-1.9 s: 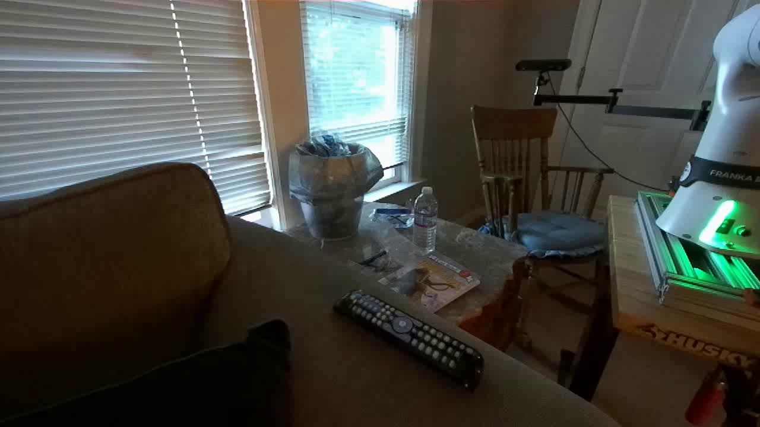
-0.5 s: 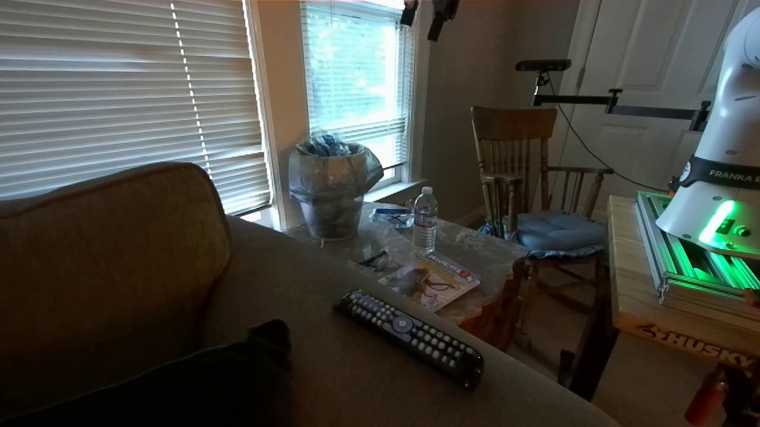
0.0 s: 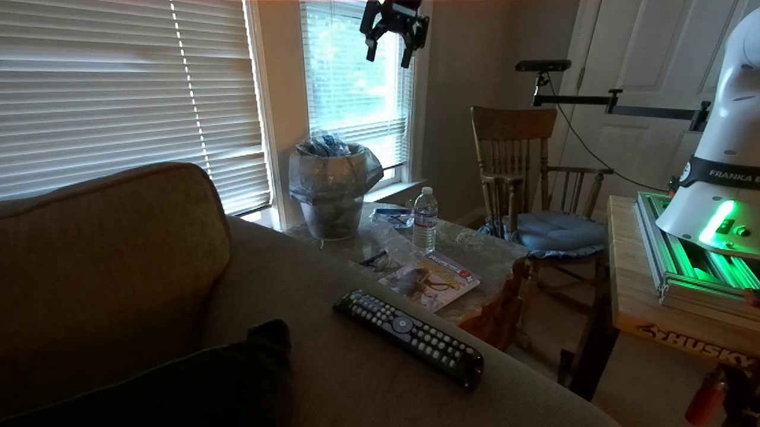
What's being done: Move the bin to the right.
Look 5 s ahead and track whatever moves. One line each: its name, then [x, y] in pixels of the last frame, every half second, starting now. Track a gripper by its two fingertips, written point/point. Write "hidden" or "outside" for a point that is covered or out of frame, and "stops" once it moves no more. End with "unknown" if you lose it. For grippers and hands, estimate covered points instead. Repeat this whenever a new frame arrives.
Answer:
gripper: [403, 65]/[372, 59] [392, 87]/[359, 86] [395, 102]/[362, 106] [387, 109]/[354, 112] [390, 115]/[358, 118] [387, 132]/[357, 133] [381, 147]/[352, 147] [376, 153]/[350, 152] [369, 158]/[353, 158] [362, 159]/[360, 159] [365, 158]/[363, 158]

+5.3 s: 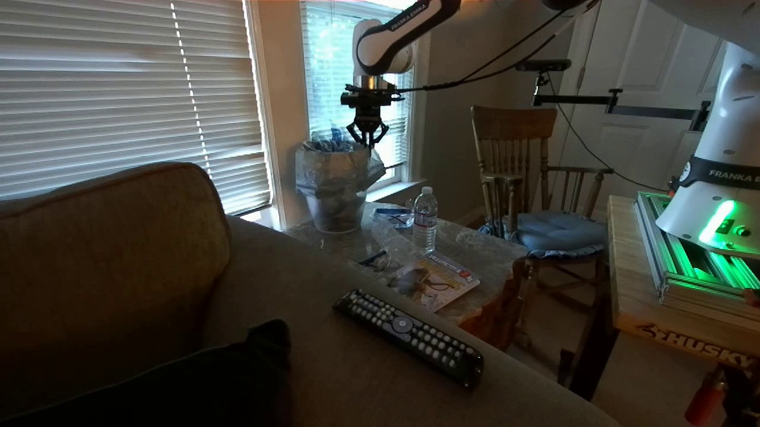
small bin with plastic liner: [336, 185] [348, 180] [360, 179] [374, 179] [383, 179] [382, 176] stops
gripper: [370, 156]/[368, 156] [379, 154]/[377, 154] [392, 153]/[390, 153] [407, 154]/[405, 154] [414, 153]/[412, 153] [410, 154]/[409, 154] [408, 153]/[406, 152] [406, 151]/[405, 150] [406, 153]/[404, 153] [404, 145]/[393, 142] [422, 130]/[397, 129]

